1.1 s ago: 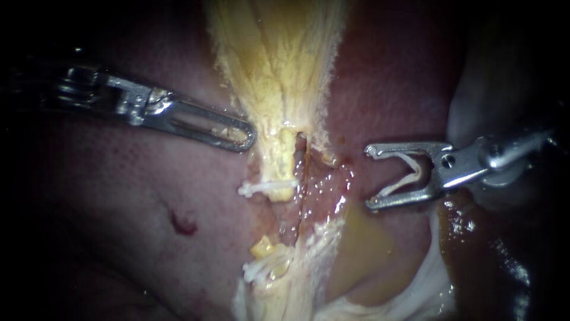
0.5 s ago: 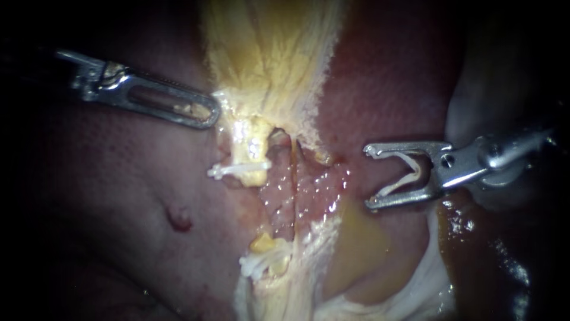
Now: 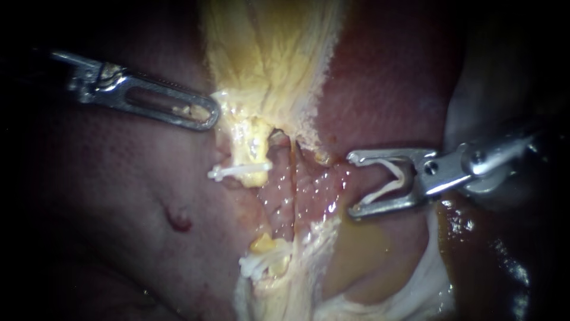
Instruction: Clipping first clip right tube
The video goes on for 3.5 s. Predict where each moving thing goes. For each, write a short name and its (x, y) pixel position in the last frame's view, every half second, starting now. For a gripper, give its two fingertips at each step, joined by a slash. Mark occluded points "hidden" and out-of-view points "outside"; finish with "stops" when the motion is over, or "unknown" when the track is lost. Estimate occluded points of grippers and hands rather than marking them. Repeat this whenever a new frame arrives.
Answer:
white surgical clip: (381, 182) (340, 210) (322, 214) (301, 225) (300, 237) (300, 250) (300, 255) (301, 249)
right gripper: (348, 157)/(350, 212) (310, 187)/(311, 241) (294, 194)/(294, 243) (268, 207)/(273, 254) (265, 221)/(273, 267) (262, 236)/(273, 280) (262, 246)/(272, 282) (266, 250)/(270, 265)

